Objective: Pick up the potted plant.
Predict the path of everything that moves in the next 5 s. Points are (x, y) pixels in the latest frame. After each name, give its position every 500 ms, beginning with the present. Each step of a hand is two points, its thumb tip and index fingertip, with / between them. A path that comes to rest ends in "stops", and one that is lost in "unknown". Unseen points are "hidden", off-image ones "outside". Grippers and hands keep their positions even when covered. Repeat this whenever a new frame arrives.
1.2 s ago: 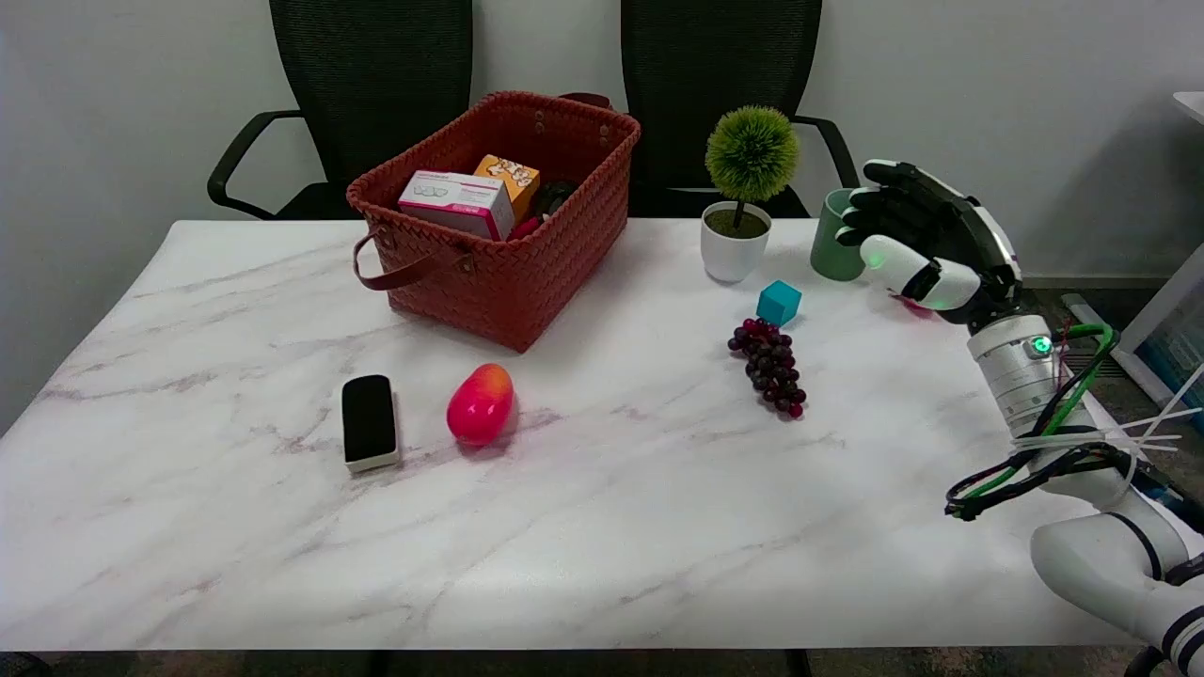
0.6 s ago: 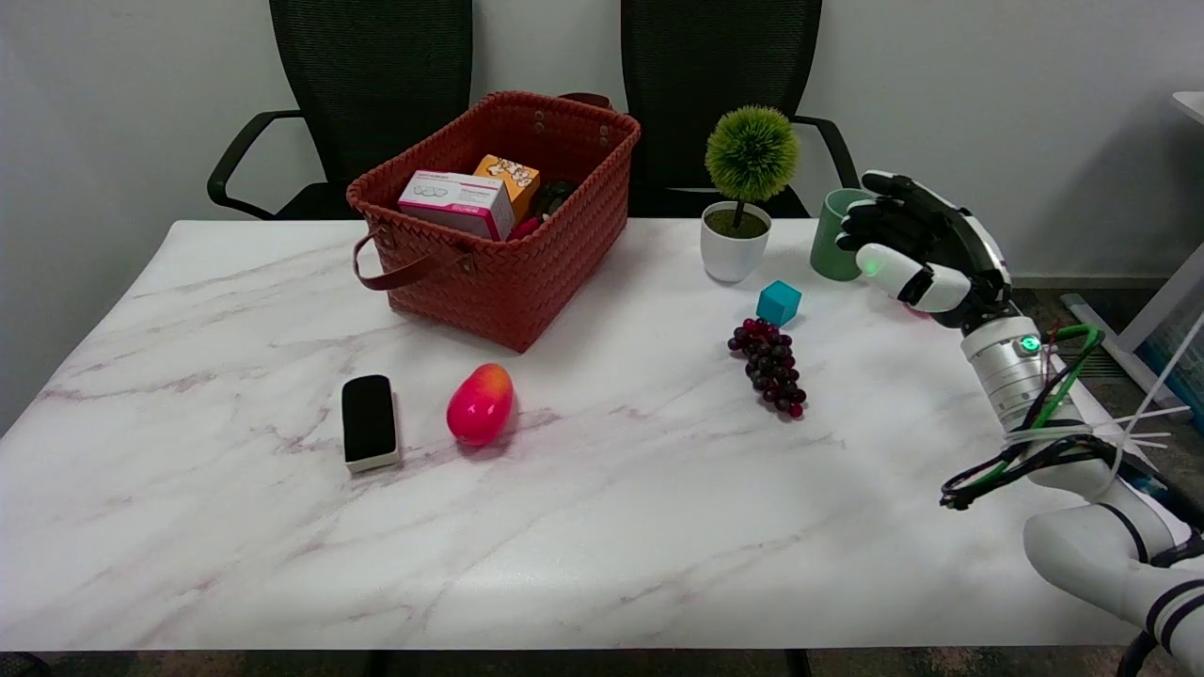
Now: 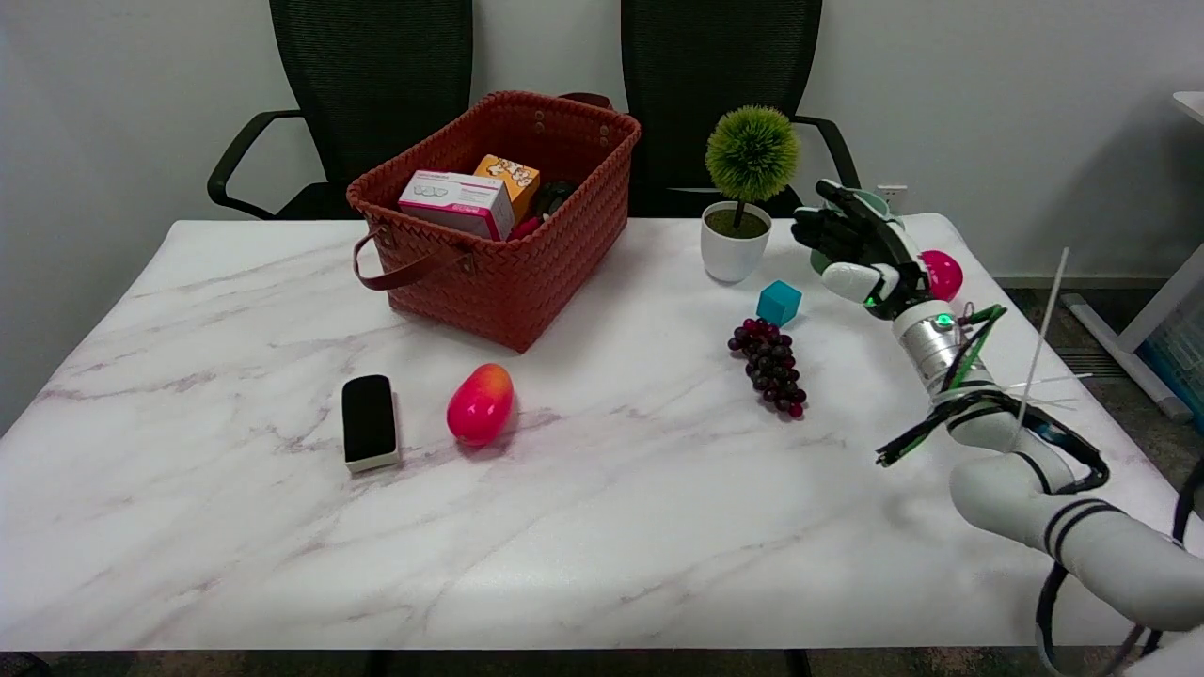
robot hand: (826, 275)/(818, 186) (796, 258)/(826, 184) (785, 245)/(817, 178) (775, 234)/(807, 174) (765, 228)/(796, 174) (763, 225)/(796, 176) (764, 224)/(800, 180) (757, 224)/(794, 183) (745, 224)/(783, 184) (740, 227)/(777, 185) (734, 230)/(772, 187)

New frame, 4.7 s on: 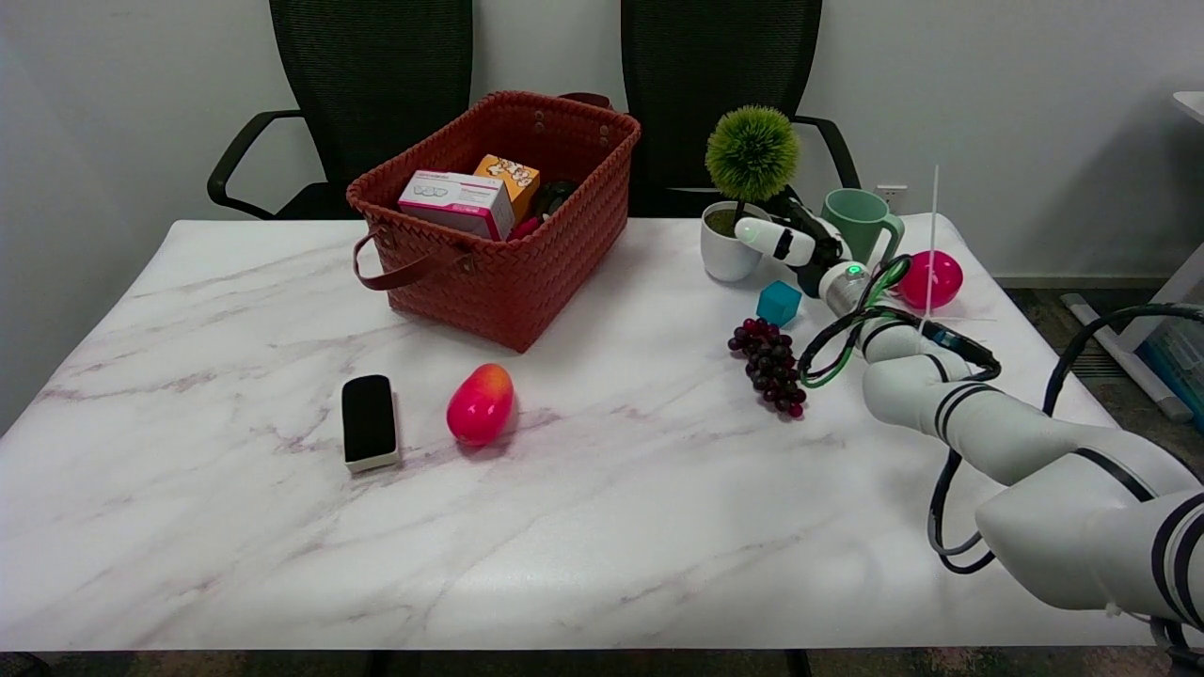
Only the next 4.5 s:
robot hand: (739, 228)/(775, 184) (730, 231)/(769, 188) (721, 241)/(765, 195) (714, 246)/(760, 201) (712, 246)/(756, 204) (717, 246)/(754, 206) (724, 244)/(754, 207) (724, 244)/(752, 208) (724, 243)/(751, 209) (721, 230)/(746, 197)

